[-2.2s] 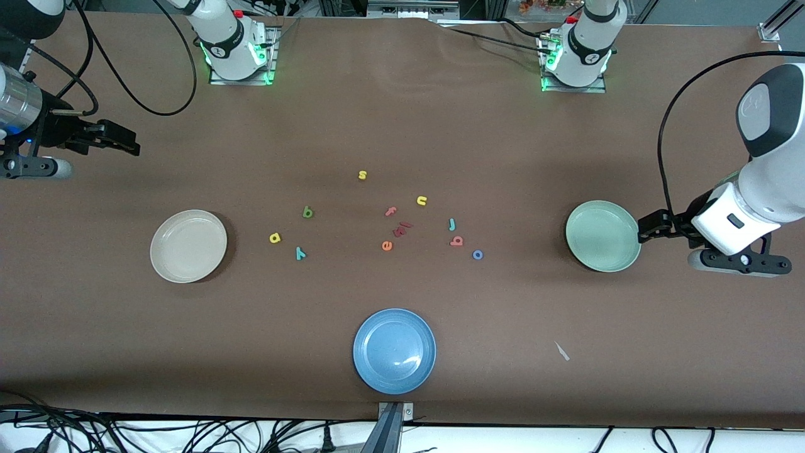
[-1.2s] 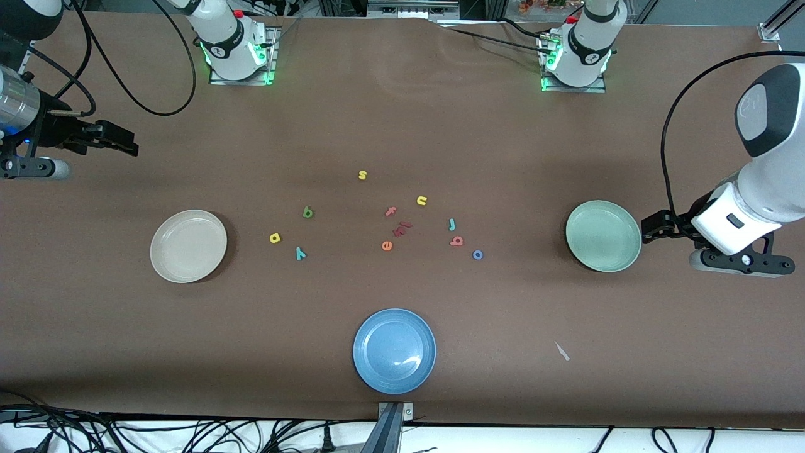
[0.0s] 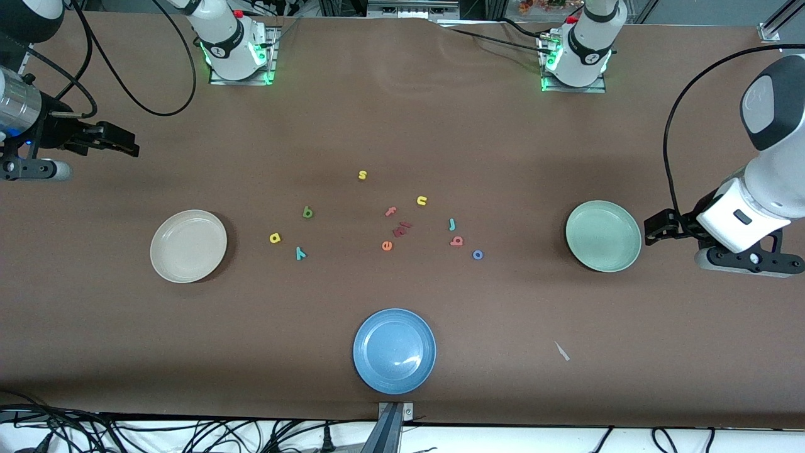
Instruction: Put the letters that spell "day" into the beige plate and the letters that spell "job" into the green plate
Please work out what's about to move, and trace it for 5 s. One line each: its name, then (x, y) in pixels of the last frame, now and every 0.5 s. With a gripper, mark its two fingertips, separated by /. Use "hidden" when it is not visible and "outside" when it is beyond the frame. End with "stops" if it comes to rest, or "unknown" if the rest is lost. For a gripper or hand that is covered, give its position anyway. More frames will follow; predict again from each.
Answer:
robot's left gripper: (649, 240)/(699, 244) (650, 240)/(700, 244) (650, 240)/(700, 244) (654, 241)/(704, 245) (618, 237)/(664, 242) (537, 228)/(577, 226) (486, 250)/(519, 236) (470, 264)/(495, 245) (467, 266)/(487, 249) (466, 263)/(482, 250) (470, 259)/(477, 254)
robot's right gripper: (90, 151)/(136, 152) (90, 151)/(136, 152) (90, 151)/(136, 152) (96, 154)/(141, 155) (126, 163)/(170, 162) (161, 178)/(202, 178) (204, 190)/(241, 193) (252, 193)/(286, 197) (290, 197)/(321, 202) (297, 205)/(325, 210) (299, 208)/(321, 212)

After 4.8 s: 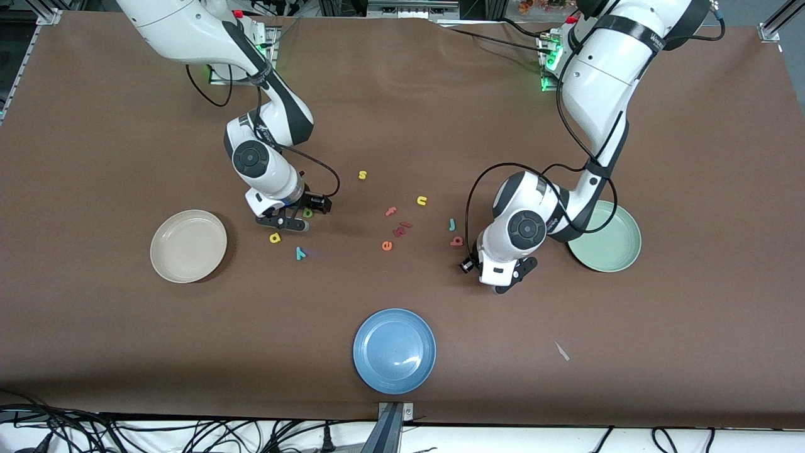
green letter d: (307, 213) (307, 213) hidden hidden hidden hidden hidden (203, 248) hidden (203, 248) (203, 248)
robot's left gripper: (469, 260)/(478, 253) (477, 259)/(484, 254) (553, 240)/(562, 236) (624, 240)/(633, 237) (612, 244)/(631, 238) (555, 244)/(586, 228) (468, 250)/(494, 232) (454, 256)/(471, 236) (447, 249)/(459, 230) (451, 247)/(457, 238) (466, 249)/(471, 243)
robot's right gripper: (298, 207)/(324, 211) (301, 210)/(319, 212) (302, 212)/(314, 213) (298, 211)/(307, 212) (252, 221)/(262, 222) (193, 235)/(203, 233) (191, 243)/(210, 242) (221, 235)/(254, 238) (246, 234)/(280, 232) (249, 237)/(280, 230) (256, 237)/(285, 229)

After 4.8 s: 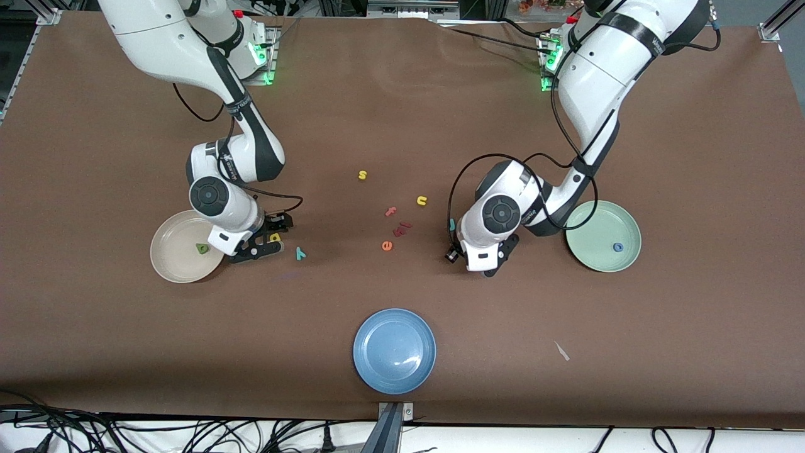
yellow letter a: (274, 238) (274, 238) (274, 238) (274, 238) (258, 243) hidden hidden hidden hidden (201, 267) (201, 267)
robot's left gripper: (454, 247)/(460, 240) (525, 245)/(533, 239) (599, 234)/(608, 230) (594, 234)/(608, 229) (552, 230)/(585, 218) (460, 224)/(489, 213) (443, 224)/(467, 216) (445, 223)/(464, 217) (448, 221)/(454, 219) (460, 230)/(463, 229) (546, 233)/(549, 232)
robot's right gripper: (254, 237)/(284, 229) (259, 239)/(284, 231) (263, 239)/(281, 233) (267, 239)/(277, 236) (264, 240)/(274, 237) (214, 247)/(225, 245) (190, 247)/(209, 245) (226, 248)/(260, 243) (254, 255)/(287, 246) (275, 258)/(307, 249) (283, 260)/(310, 251)

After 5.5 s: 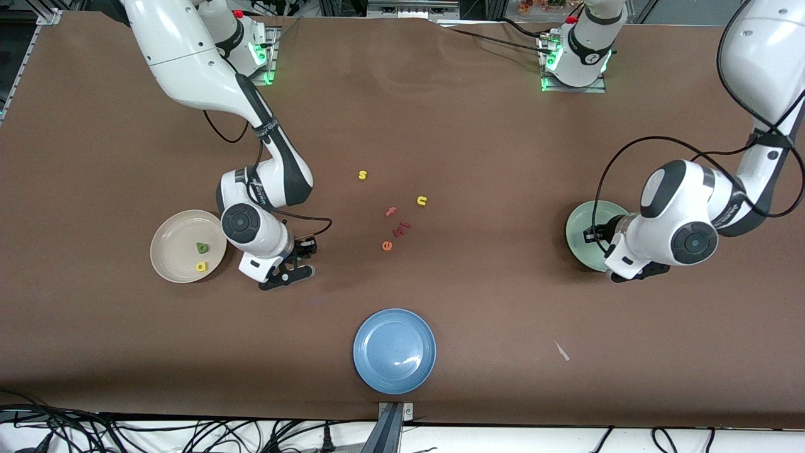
robot's left gripper: (596, 226)/(599, 225) (583, 229)/(590, 228) (610, 252)/(648, 243) (637, 251)/(683, 246) (647, 252)/(696, 250) (655, 255)/(704, 253) (651, 255)/(701, 254) (648, 256)/(698, 256) (644, 257)/(693, 263) (647, 248)/(697, 256) (646, 249)/(696, 257)
robot's right gripper: (290, 260)/(308, 255) (296, 259)/(305, 257) (275, 262)/(283, 259) (219, 252)/(229, 249) (180, 235)/(193, 232) (193, 238)/(228, 232) (211, 218)/(249, 215) (185, 202)/(226, 199) (110, 161)/(157, 158) (80, 146)/(129, 146) (77, 145)/(126, 145)

